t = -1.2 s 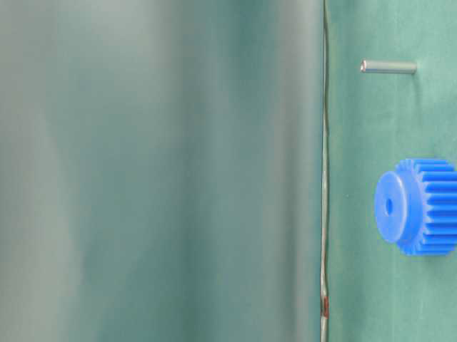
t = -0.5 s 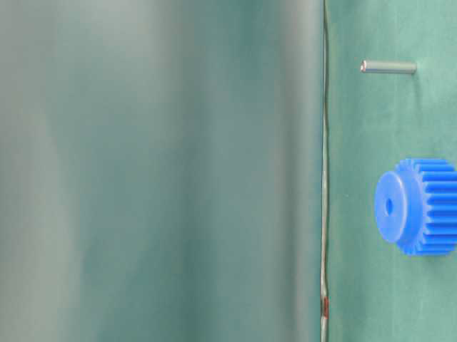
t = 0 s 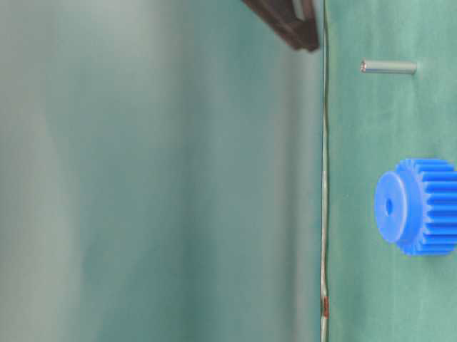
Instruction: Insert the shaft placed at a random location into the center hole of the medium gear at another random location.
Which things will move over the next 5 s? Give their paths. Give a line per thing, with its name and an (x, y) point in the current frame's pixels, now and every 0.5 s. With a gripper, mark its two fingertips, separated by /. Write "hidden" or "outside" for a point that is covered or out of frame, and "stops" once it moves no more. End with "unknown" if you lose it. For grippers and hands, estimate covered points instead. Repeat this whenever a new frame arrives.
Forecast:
silver metal shaft: (388, 67) (388, 67) (380, 68) (372, 70) (308, 60) (303, 96) (313, 161) (337, 210) (361, 210) (354, 210) (352, 210)
black robot gripper: (313, 50)/(297, 48) (368, 75)/(348, 68) (360, 75)/(347, 69) (351, 75)/(345, 70) (285, 65)/(283, 60) (280, 102)/(278, 97) (288, 168)/(286, 162) (312, 218)/(310, 212) (335, 221)/(334, 215) (328, 223)/(327, 216) (326, 222)/(325, 216)

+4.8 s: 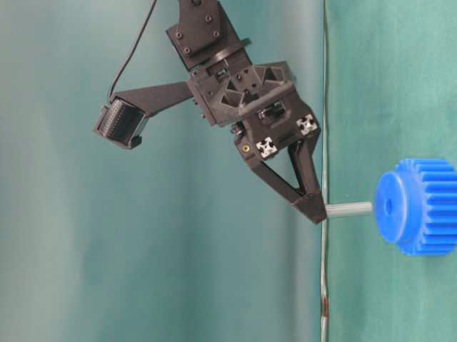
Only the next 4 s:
silver metal shaft: (345, 209) (362, 212) (357, 209) (361, 207) (384, 207) (406, 207) stops
black robot gripper: (319, 222)/(318, 215) (336, 224)/(335, 217) (332, 220)/(330, 214) (335, 219)/(334, 212) (358, 218)/(357, 211) (377, 216)/(374, 209) (362, 219)/(353, 208) (346, 222)/(332, 208) (333, 225)/(314, 207)

